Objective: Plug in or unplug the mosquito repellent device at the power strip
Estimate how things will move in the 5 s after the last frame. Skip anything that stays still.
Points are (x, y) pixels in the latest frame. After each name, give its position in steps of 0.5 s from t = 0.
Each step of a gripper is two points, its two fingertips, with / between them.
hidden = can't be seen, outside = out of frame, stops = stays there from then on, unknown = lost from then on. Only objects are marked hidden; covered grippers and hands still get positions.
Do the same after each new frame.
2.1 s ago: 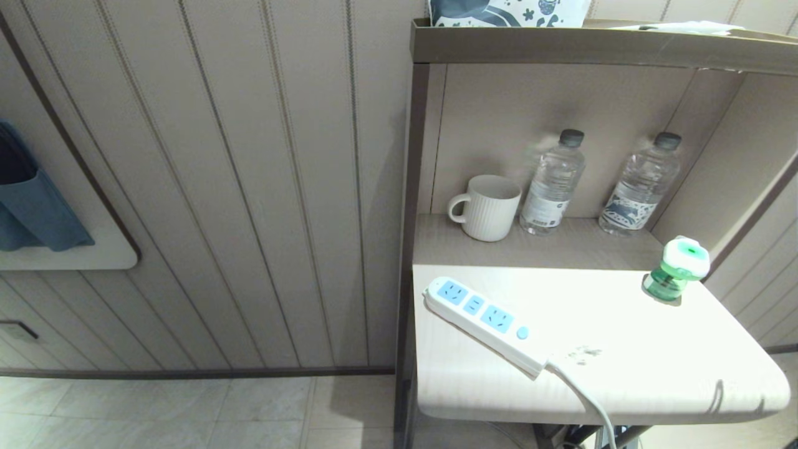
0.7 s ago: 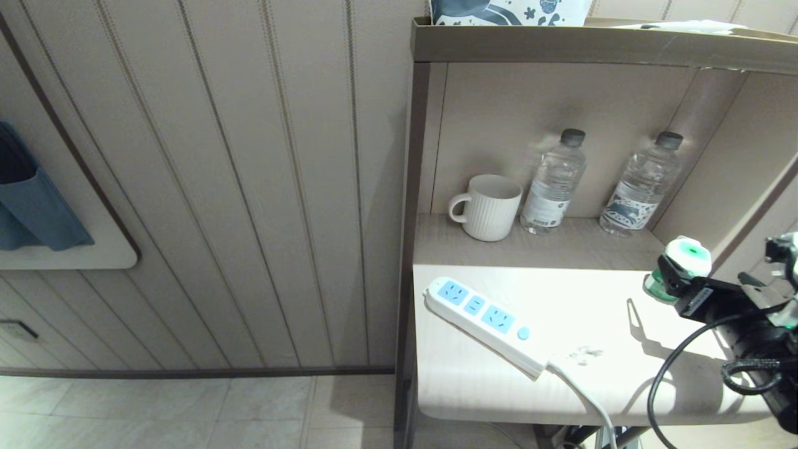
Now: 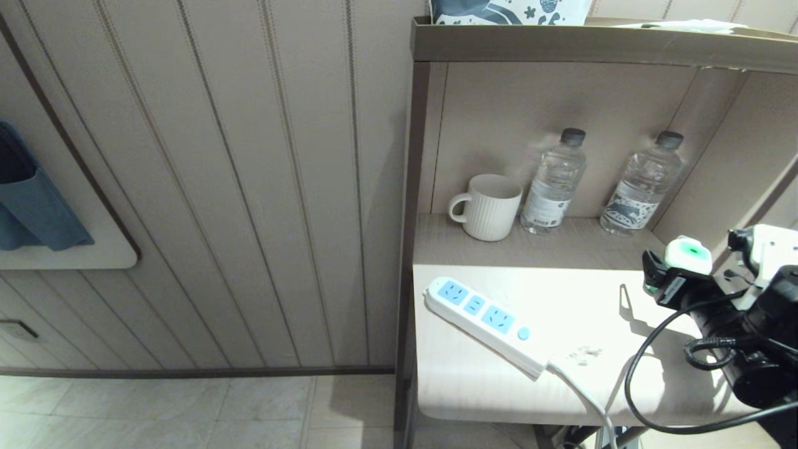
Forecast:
robot's right gripper: (640, 255)/(724, 275) (634, 248)/(716, 266) (627, 245)/(707, 262) (621, 241)/(699, 256) (614, 235)/(690, 248) (623, 238)/(701, 250) (617, 242)/(692, 248) (625, 245)/(699, 250) (622, 242)/(695, 247) (621, 244)/(693, 249) (626, 238)/(696, 244)

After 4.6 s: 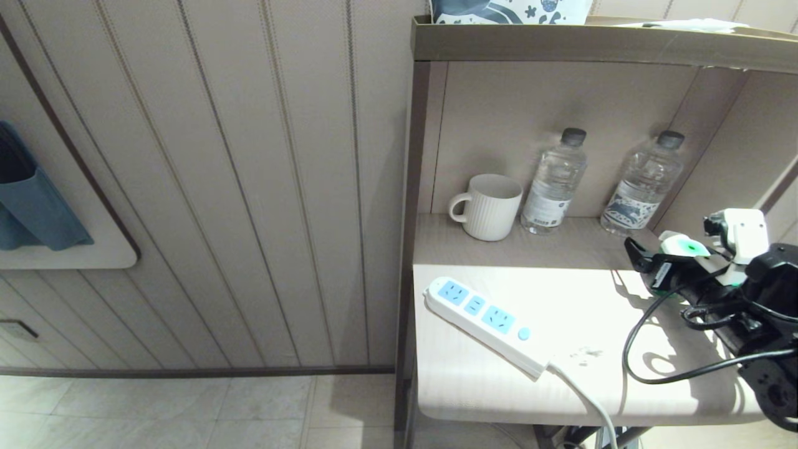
green and white mosquito repellent device: (673, 266) (672, 264) (671, 263) (671, 262) (695, 253) (755, 222) (779, 232) (745, 278) (723, 299) (707, 319) (703, 306)
robot's left gripper: outside outside outside outside outside outside outside outside outside outside (181, 421)/(182, 422)
robot's right gripper: (621, 243)/(692, 248) (626, 237)/(696, 243) (636, 237)/(683, 240) (636, 241)/(674, 243) (653, 232)/(693, 235) (711, 189)/(761, 192) (745, 188)/(795, 193) (656, 248)/(697, 250) (642, 266)/(684, 269) (624, 290)/(663, 292) (623, 273)/(661, 278)

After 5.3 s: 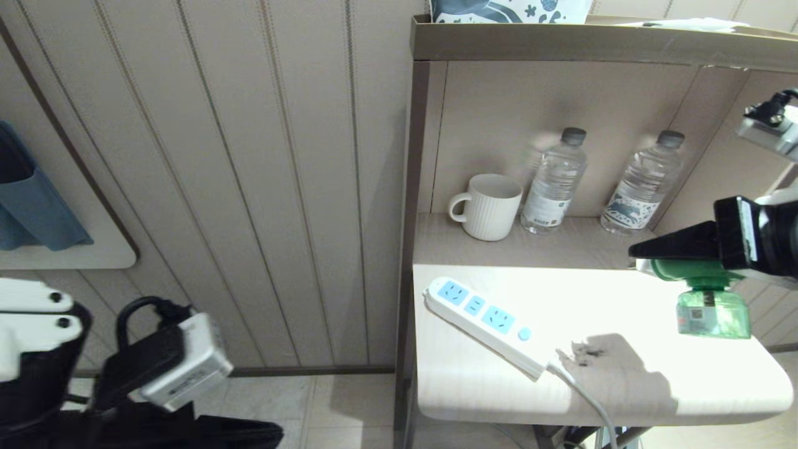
green and white mosquito repellent device: (701, 287) (722, 280) (723, 286) (721, 295) (723, 304) (714, 307) (713, 313) (712, 318) (707, 319) (702, 320) (691, 319)
robot's left gripper: (279, 433)/(280, 435) (416, 444)/(417, 446) outside (538, 375)/(540, 377) (498, 270)/(500, 271) (478, 254)/(480, 255) (474, 265)/(475, 266) (461, 264)/(462, 265) (454, 264)/(456, 265) (454, 272)/(456, 272) (452, 288)/(453, 289)
robot's right gripper: (628, 254)/(666, 263) (654, 246)/(690, 261) (658, 252)/(692, 270) (657, 261)/(690, 279) (661, 269)/(695, 286) (651, 274)/(682, 290) (653, 280)/(684, 297) (651, 285)/(682, 302) (646, 288)/(677, 304) (645, 287)/(674, 305) (635, 288)/(663, 304)

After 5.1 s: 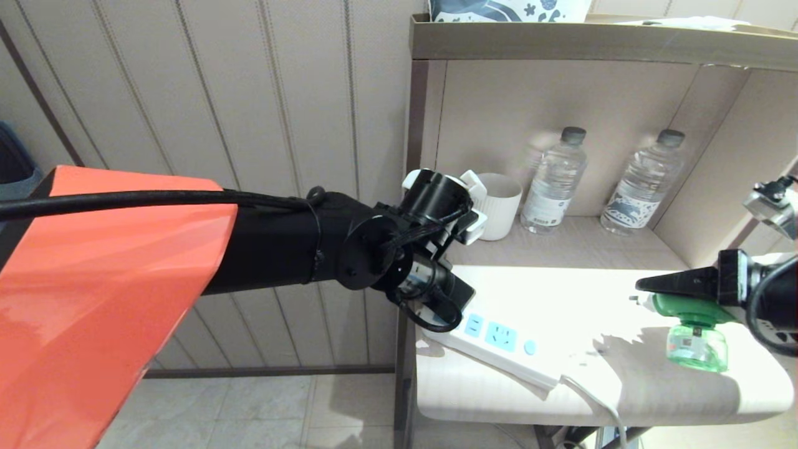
green and white mosquito repellent device: (690, 319) (685, 324) (684, 326) (684, 330) (686, 333) (689, 331) (689, 330) (687, 333) (686, 335) (686, 338) (685, 344)
white power strip with blue sockets: (490, 343) (490, 343) (490, 343) (490, 343) (490, 343) (490, 342) (494, 336) (511, 318) (519, 309) stops
robot's left gripper: (452, 288)/(453, 289) (457, 274)/(458, 275) (467, 246)/(469, 247) (491, 392)/(493, 394) outside (569, 433)/(571, 435) (554, 374)/(555, 376) (563, 357)/(565, 358) (543, 338)/(544, 339) (514, 260)/(516, 261) (490, 247)/(491, 248)
robot's right gripper: (633, 287)/(661, 304) (628, 293)/(656, 309) (627, 295)/(654, 312) (627, 299)/(653, 316) (630, 300)/(657, 317) (633, 300)/(659, 318) (636, 299)/(662, 316) (634, 304)/(661, 321) (632, 305)/(657, 322) (633, 306)/(658, 323) (630, 313)/(656, 330)

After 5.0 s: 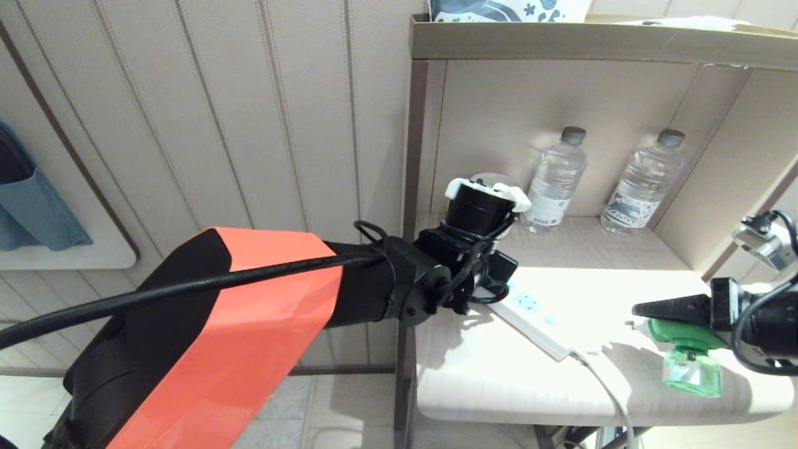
green and white mosquito repellent device: (685, 344) (685, 348) (685, 350) (685, 350) (683, 345) (682, 347) (682, 347) (683, 348) (683, 352) (687, 360) (697, 353)
white power strip with blue sockets: (519, 309) (519, 309) (519, 309) (519, 309) (529, 314) (537, 318) (543, 317) stops
robot's left gripper: (490, 247)/(491, 248) (477, 243)/(478, 243) (478, 243)/(479, 244) (476, 249)/(477, 250) (472, 261)/(473, 262) (474, 271)/(475, 272) (488, 278)/(490, 279) (473, 256)/(474, 257) (371, 283)/(373, 284) (74, 315)/(77, 315) outside
robot's right gripper: (630, 313)/(656, 330) (630, 316)/(655, 334) (630, 318)/(654, 335) (630, 318)/(655, 336) (631, 313)/(654, 331) (631, 314)/(654, 332) (631, 314)/(653, 332) (631, 314)/(654, 332) (630, 316)/(652, 333) (632, 327)/(654, 343) (641, 333)/(662, 347)

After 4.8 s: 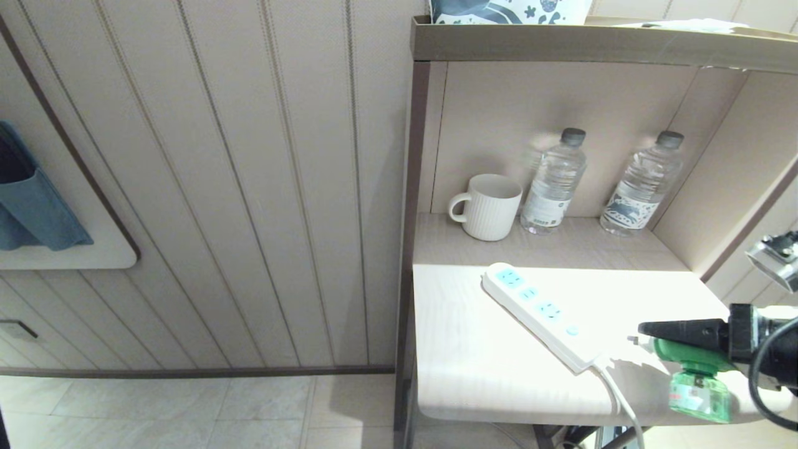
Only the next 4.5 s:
green and white mosquito repellent device: (692, 367) (705, 333) (718, 299) (726, 266) (676, 257) (611, 231) (555, 234) (563, 255) (598, 271) (634, 296)
robot's right gripper: (637, 331)/(658, 346) (642, 334)/(663, 347) (650, 302)/(670, 314) (664, 219)/(679, 232) (610, 240)/(643, 229) (551, 218)/(580, 207) (505, 246)/(526, 229) (503, 255)/(522, 235) (544, 277)/(562, 253) (574, 314)/(589, 286)

